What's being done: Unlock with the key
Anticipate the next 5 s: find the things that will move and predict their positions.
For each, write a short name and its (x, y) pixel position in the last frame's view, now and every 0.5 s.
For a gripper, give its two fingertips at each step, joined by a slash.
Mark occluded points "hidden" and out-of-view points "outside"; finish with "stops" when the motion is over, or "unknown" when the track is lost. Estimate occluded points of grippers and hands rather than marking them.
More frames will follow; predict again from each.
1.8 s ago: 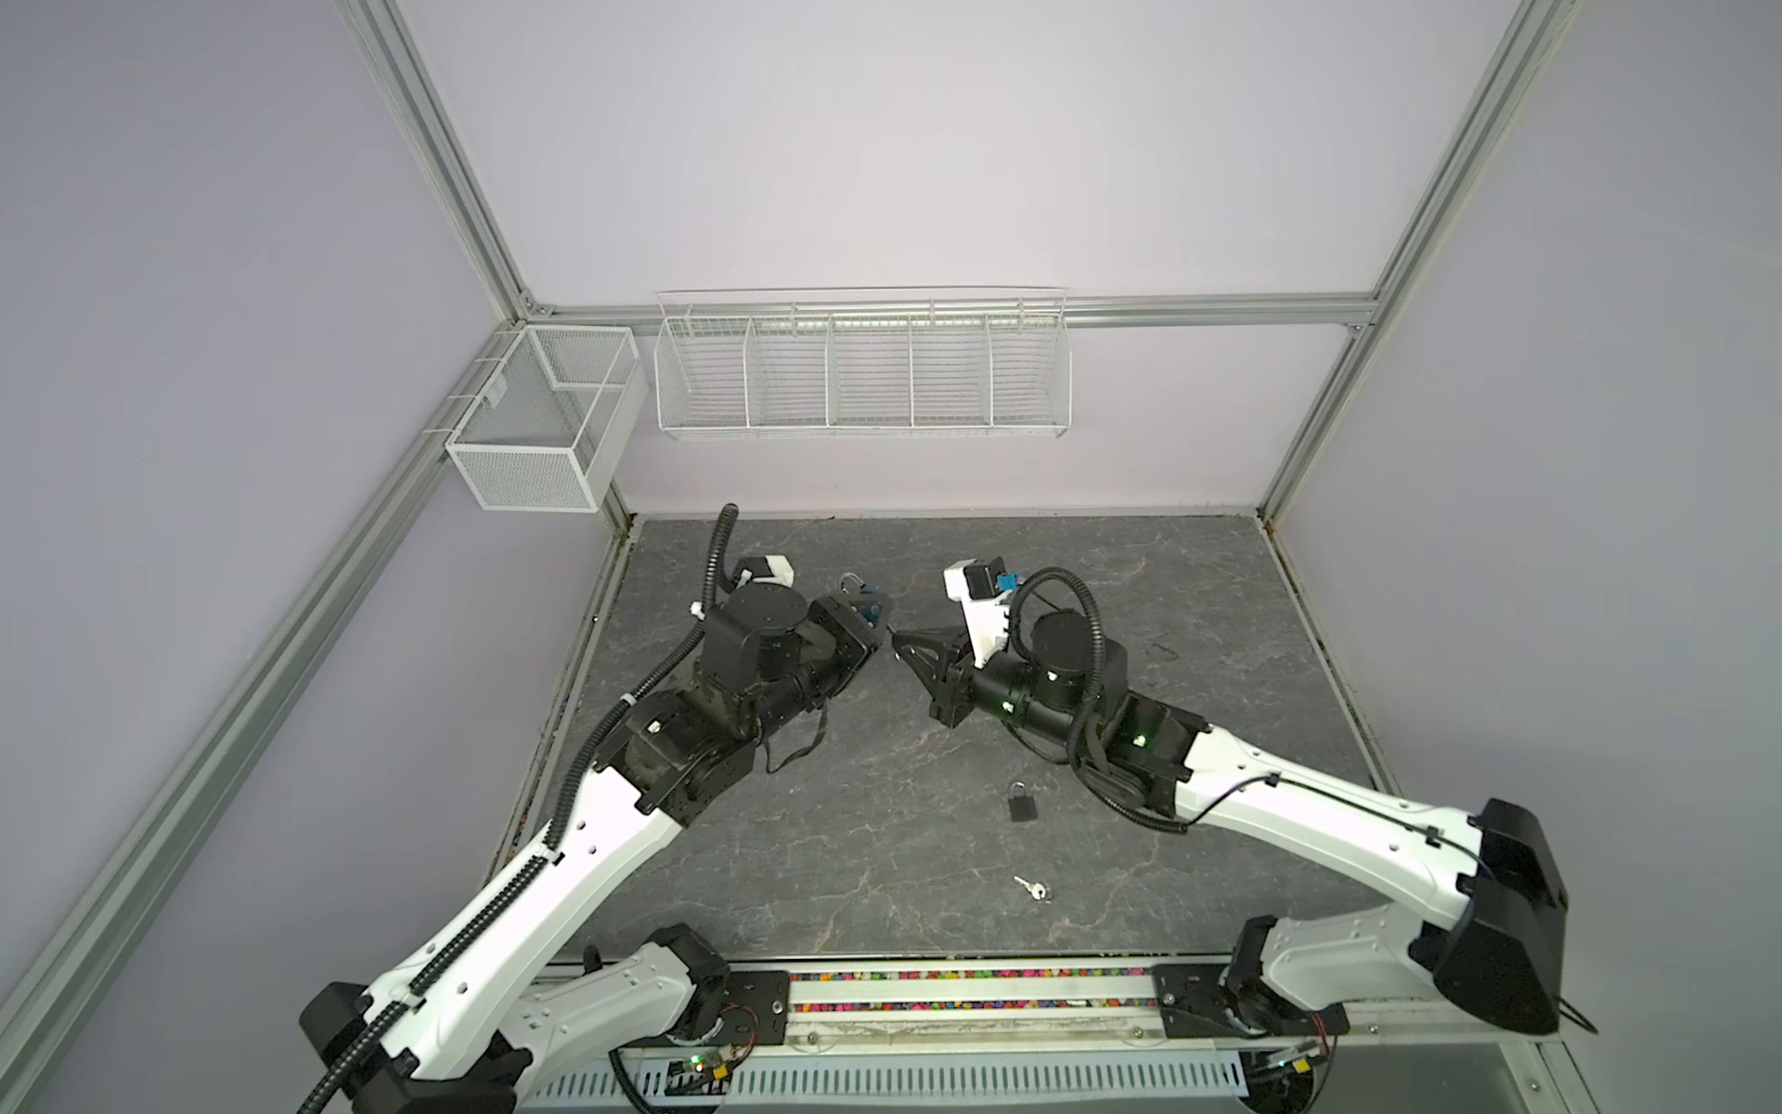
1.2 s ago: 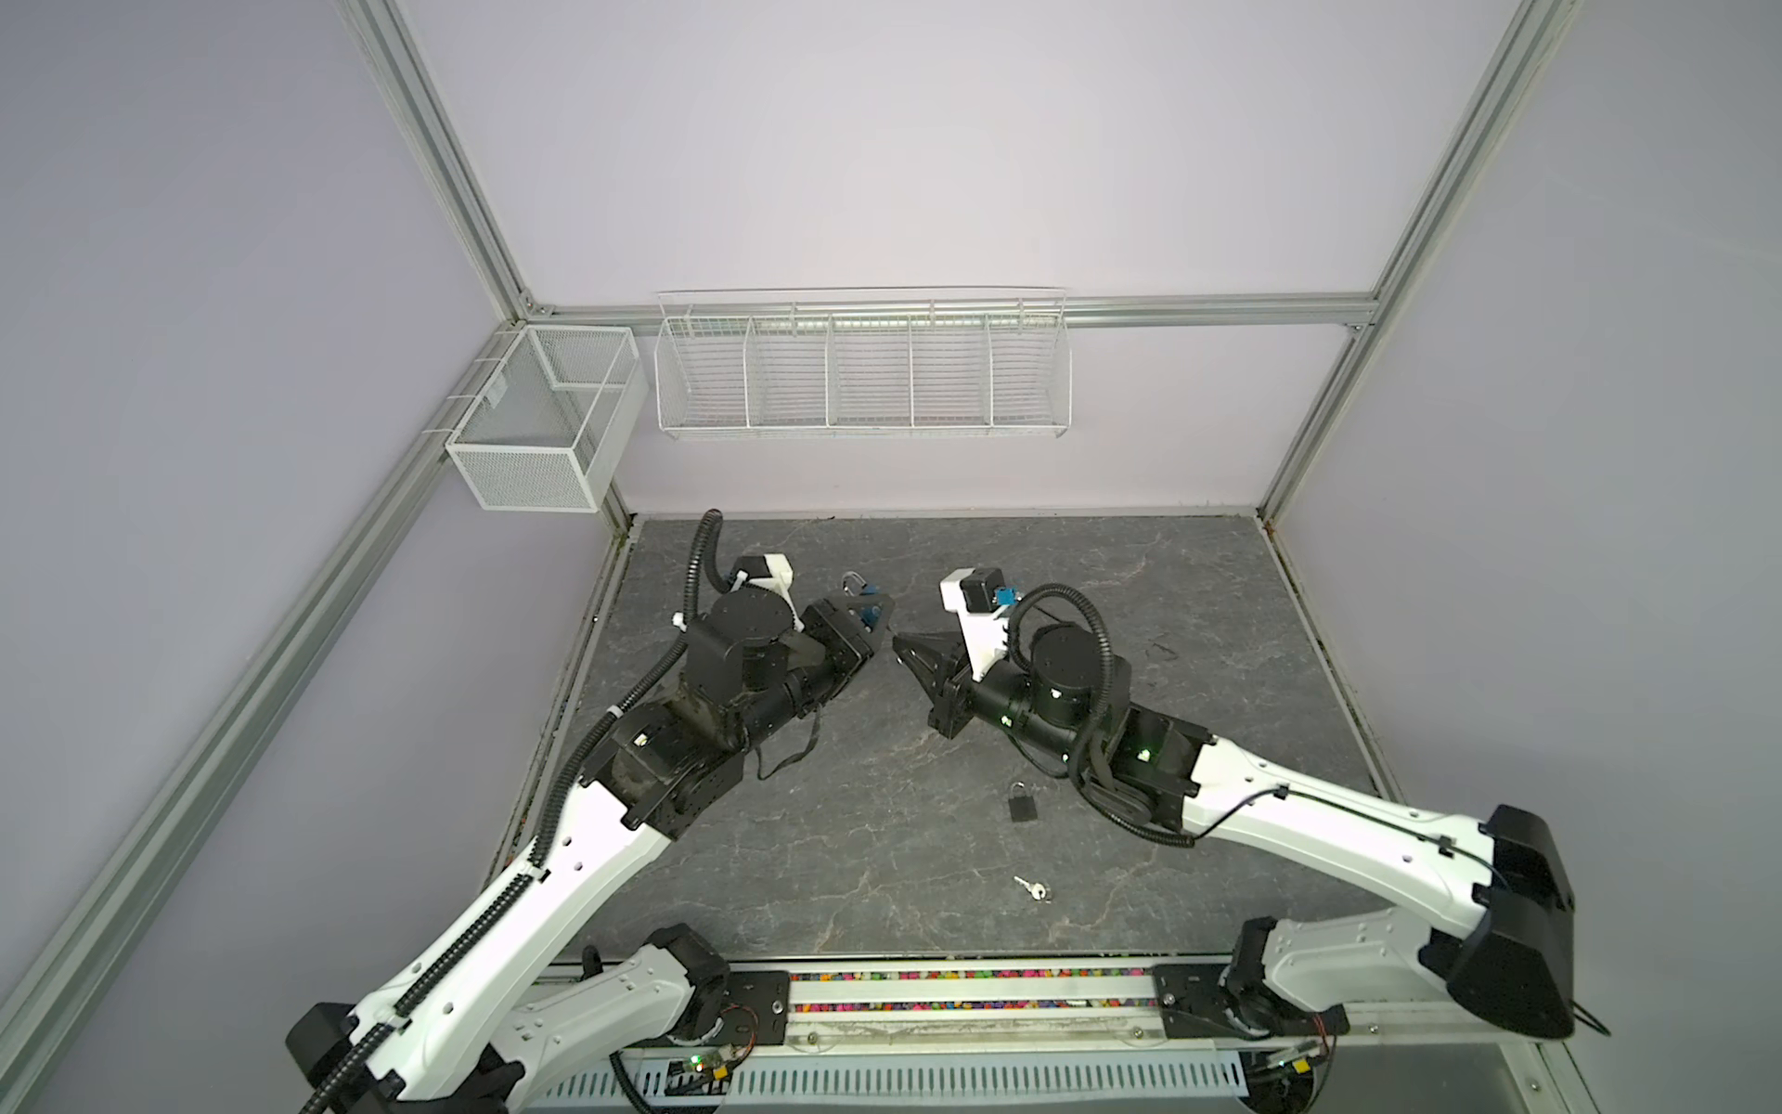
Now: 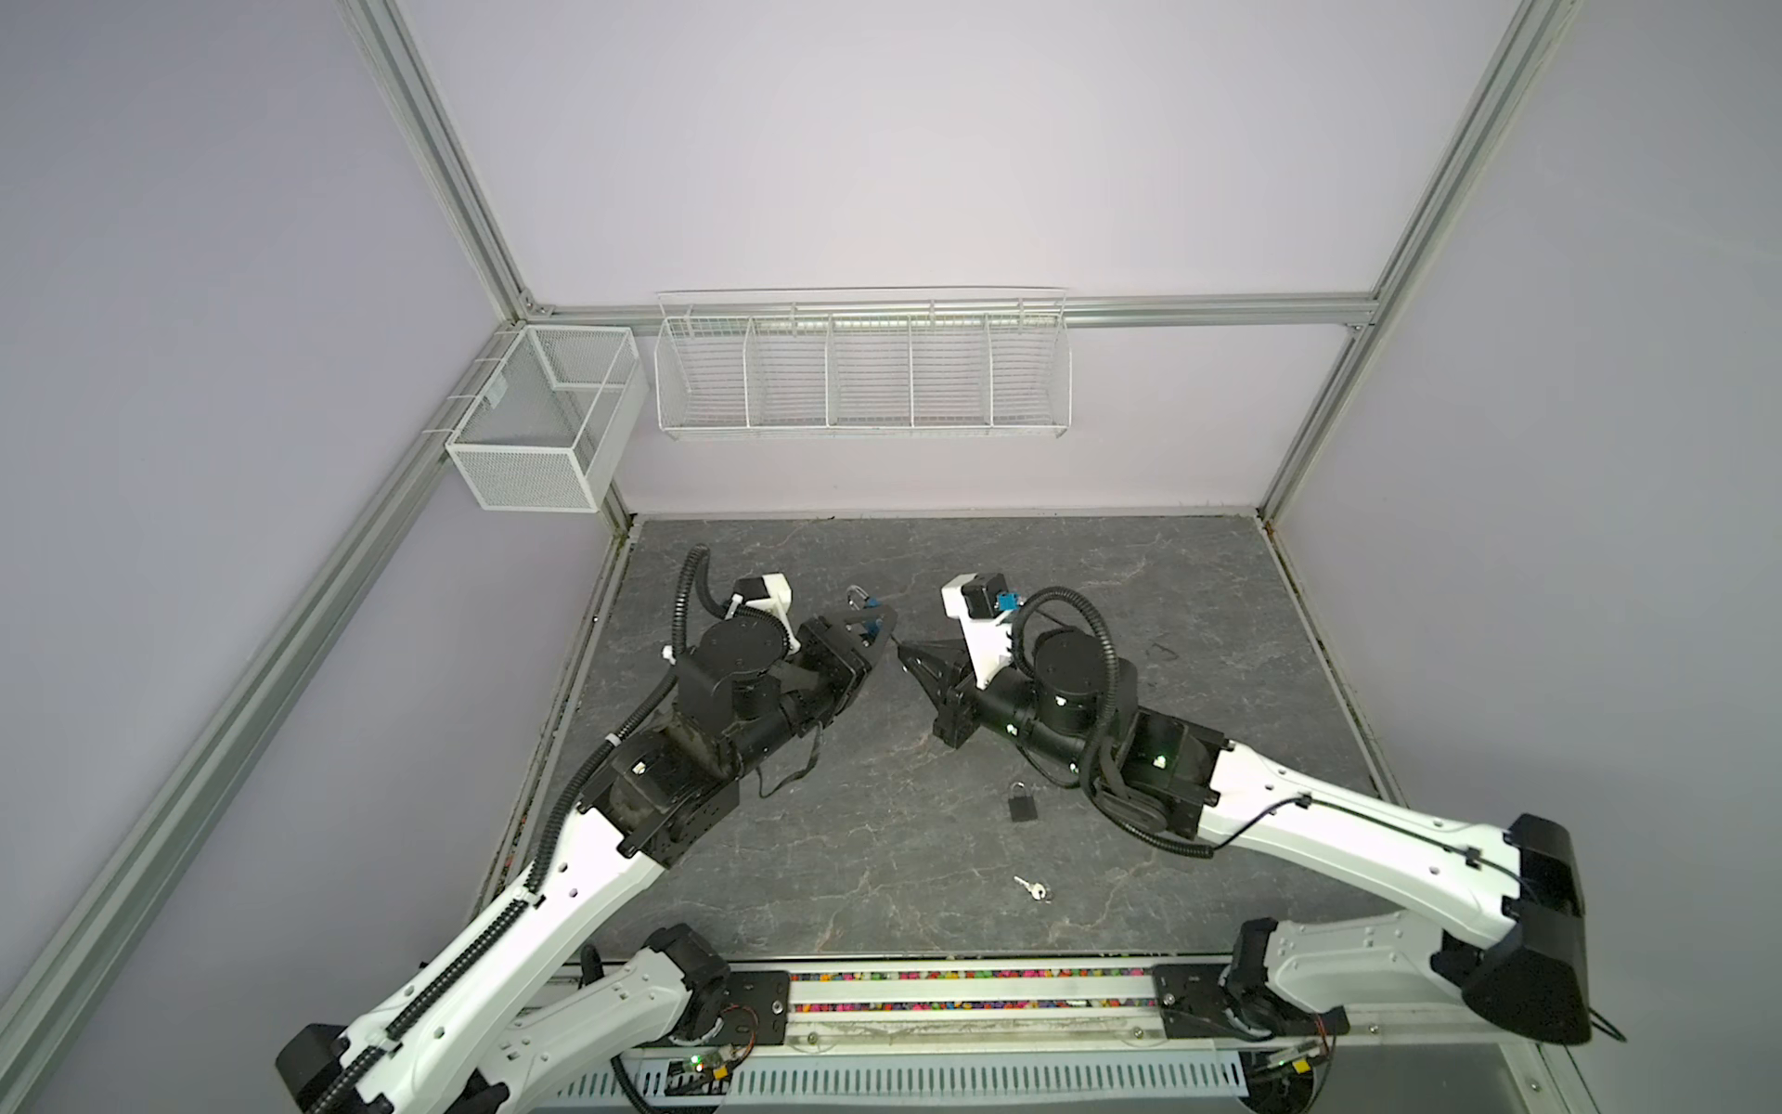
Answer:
blue padlock: (863, 610) (866, 602) (874, 596) (874, 602) (874, 604) (871, 602) (869, 604) (866, 574) (869, 560) (863, 580) (865, 603)
small silver key: (891, 641) (891, 629) (897, 621) (897, 627) (895, 629) (891, 629) (891, 629) (891, 602) hidden hidden hidden
robot's left gripper: (880, 635)/(891, 615) (883, 628)/(895, 609) (889, 624)/(903, 606) (887, 629)/(902, 611) (884, 631)/(899, 614) (884, 627)/(898, 608) (881, 631)/(894, 614) (885, 605)/(894, 591) (890, 594)/(899, 583) (869, 614)/(891, 609) (857, 626)/(886, 633)
robot's right gripper: (899, 650)/(901, 649) (898, 639)/(900, 638) (898, 624)/(900, 622) (901, 627)/(915, 620) (898, 634)/(910, 627) (894, 639)/(904, 634) (894, 634)/(896, 632) (894, 610)/(895, 609) (899, 601)/(901, 601) (926, 611)/(961, 596) (886, 626)/(955, 594)

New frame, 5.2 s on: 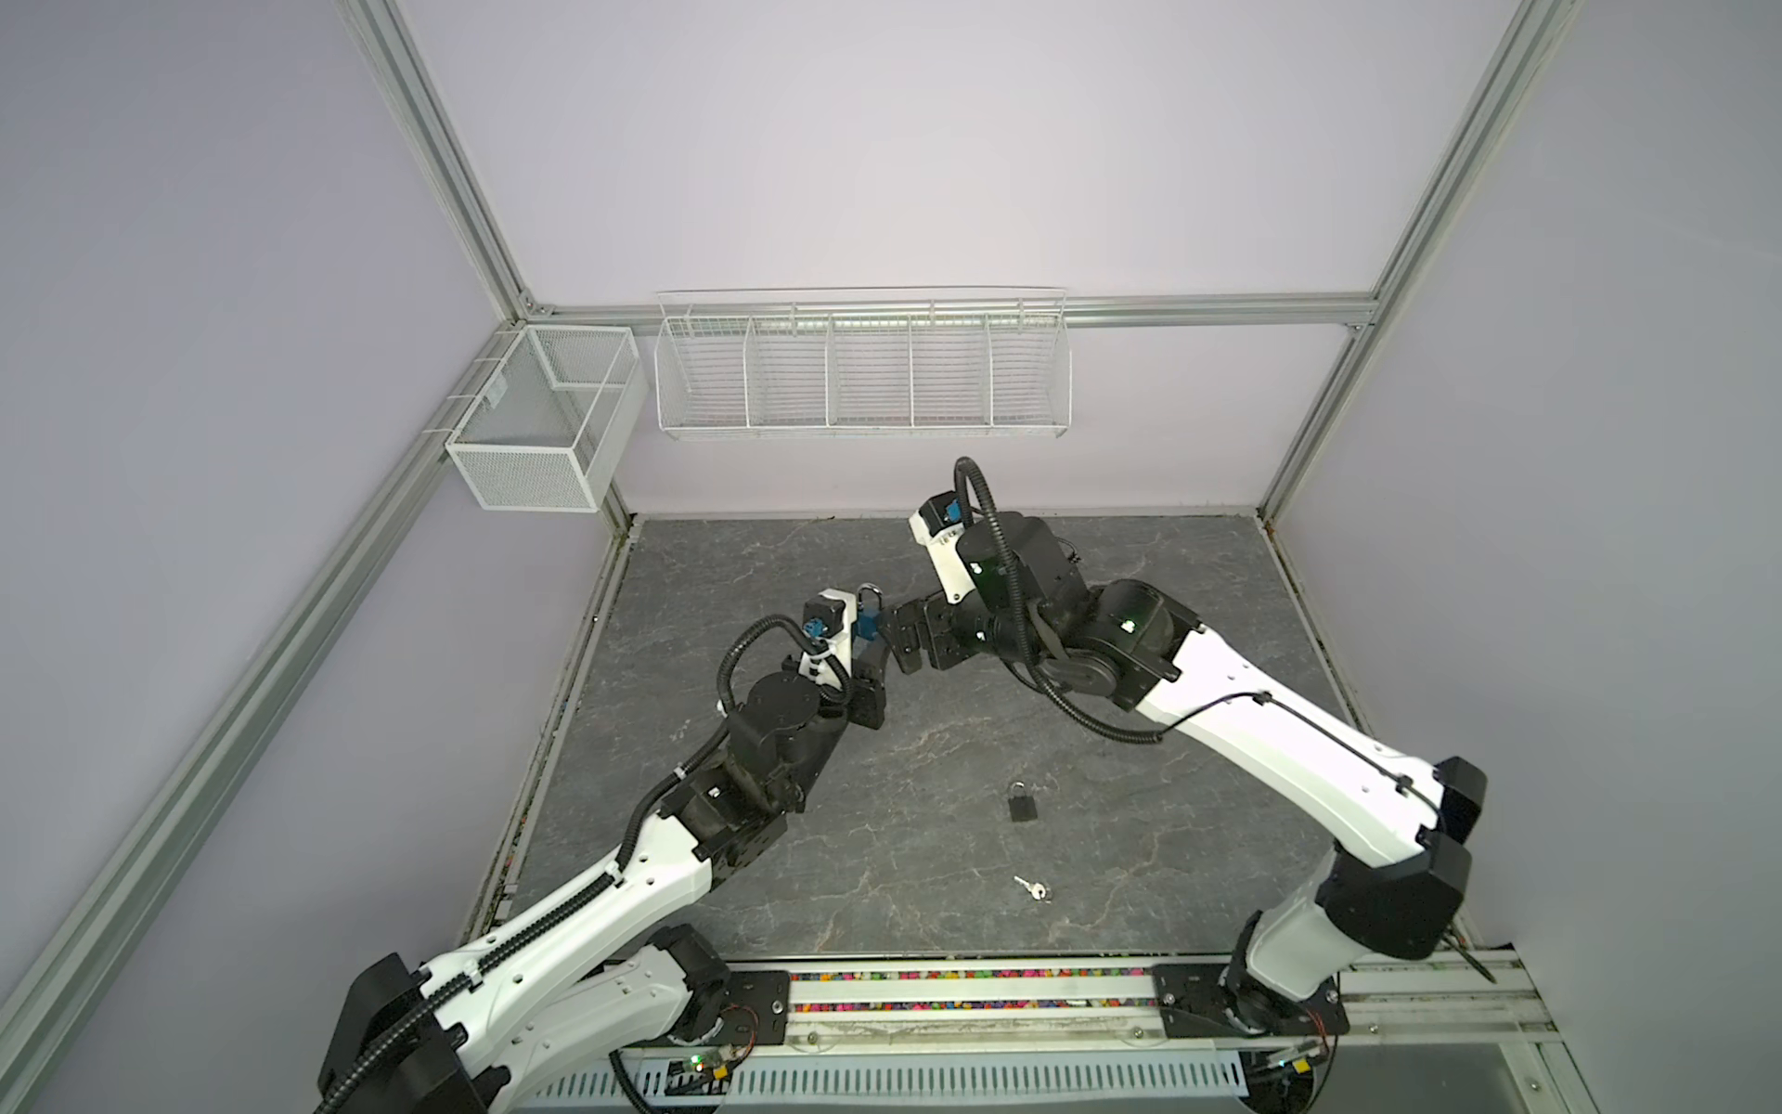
blue padlock: (869, 613) (867, 626) (873, 628) (885, 625) (894, 618) (899, 621) (910, 632) (908, 632) (892, 635) stops
robot's right gripper: (877, 621)/(948, 590) (861, 586)/(936, 560) (876, 585)/(950, 560) (911, 575)/(982, 553) (919, 587)/(983, 560) (930, 584)/(990, 549) (918, 595)/(974, 557) (929, 604)/(986, 566) (926, 627)/(983, 587) (904, 632)/(958, 594) (907, 628)/(962, 591)

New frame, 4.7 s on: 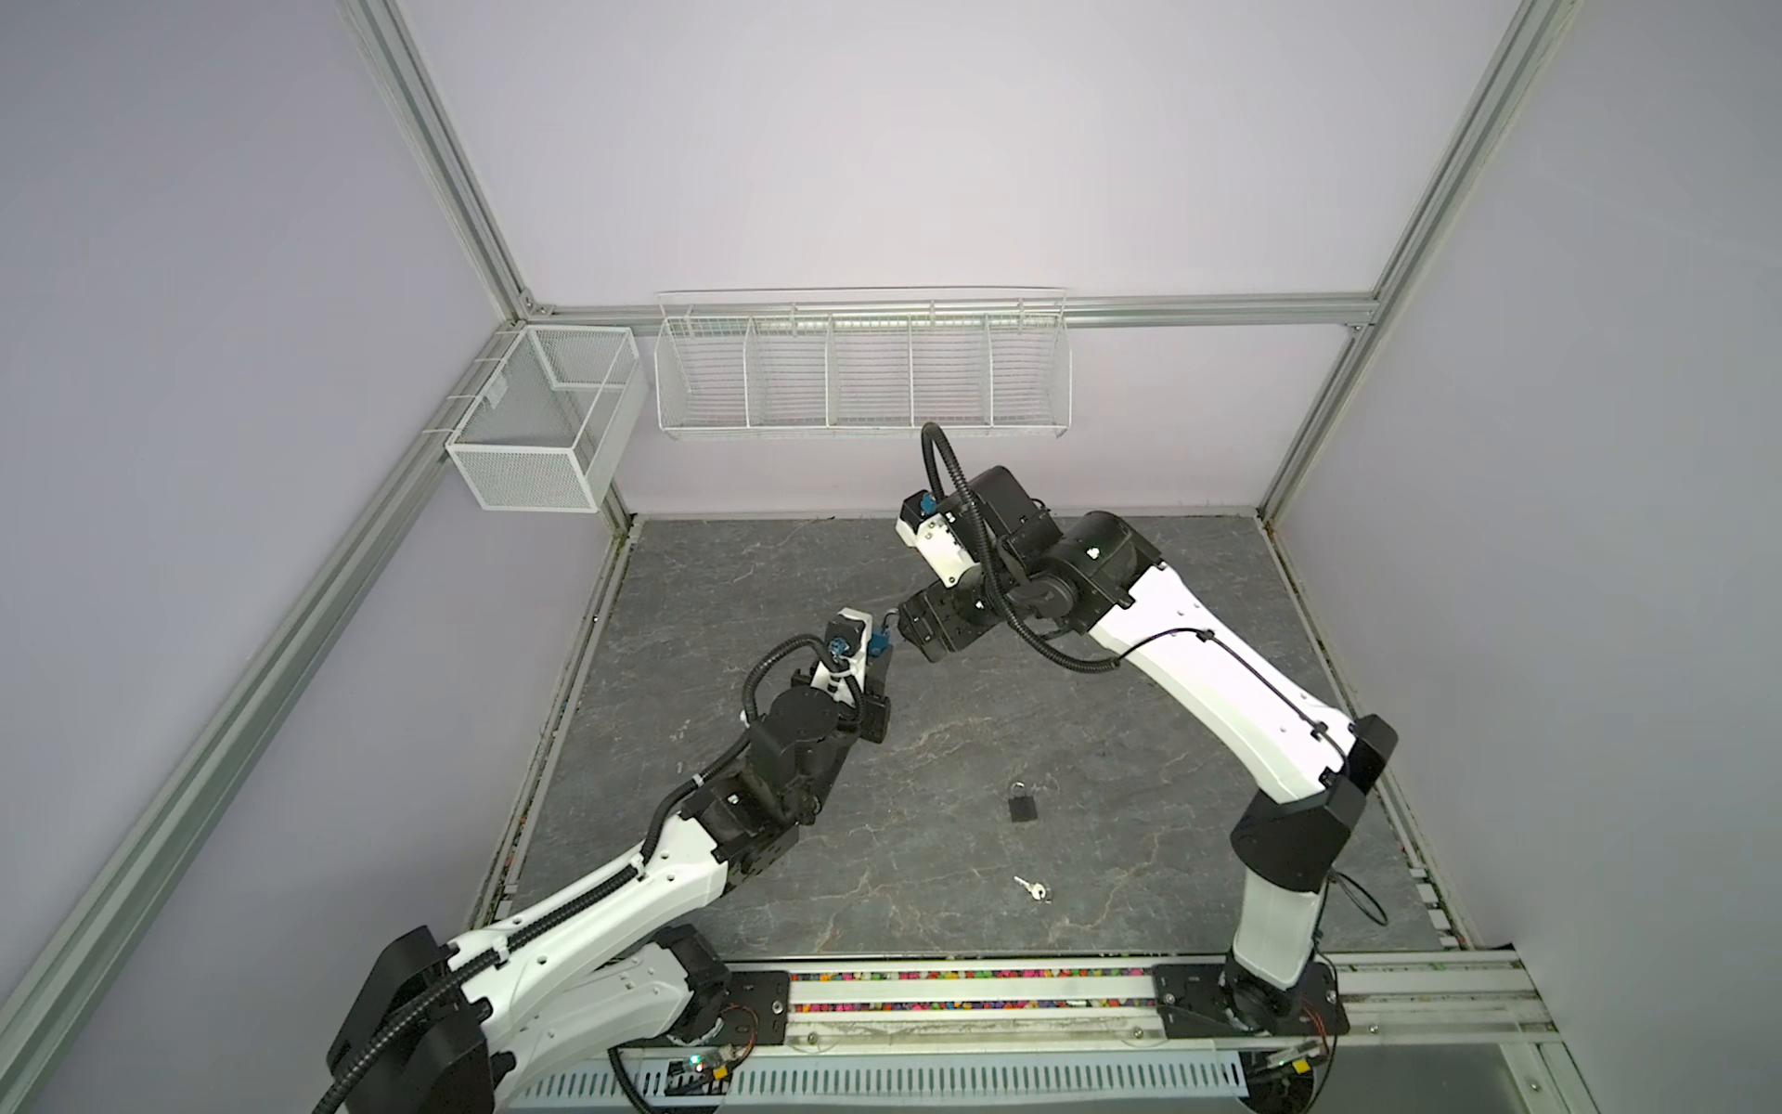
blue padlock: (883, 635) (880, 636) (877, 638) hidden hidden hidden (869, 774) stops
robot's left gripper: (858, 639)/(887, 648) (854, 640)/(883, 648) (846, 659)/(875, 663) (835, 764)/(861, 761) (847, 798)/(873, 794) (846, 790)/(888, 783) (848, 745)/(892, 733) (856, 766)/(895, 754) (841, 760)/(879, 748) (814, 758)/(852, 743) (809, 758)/(846, 743)
robot's right gripper: (903, 629)/(958, 592) (908, 628)/(963, 591) (948, 655)/(1003, 625) (972, 718)/(1026, 705) (970, 722)/(1023, 712) (971, 730)/(1025, 719) (1020, 788)/(1085, 772) (1028, 889)/(1083, 871) (1008, 916)/(1057, 897) (957, 904)/(1002, 883) (1012, 919)/(1043, 888)

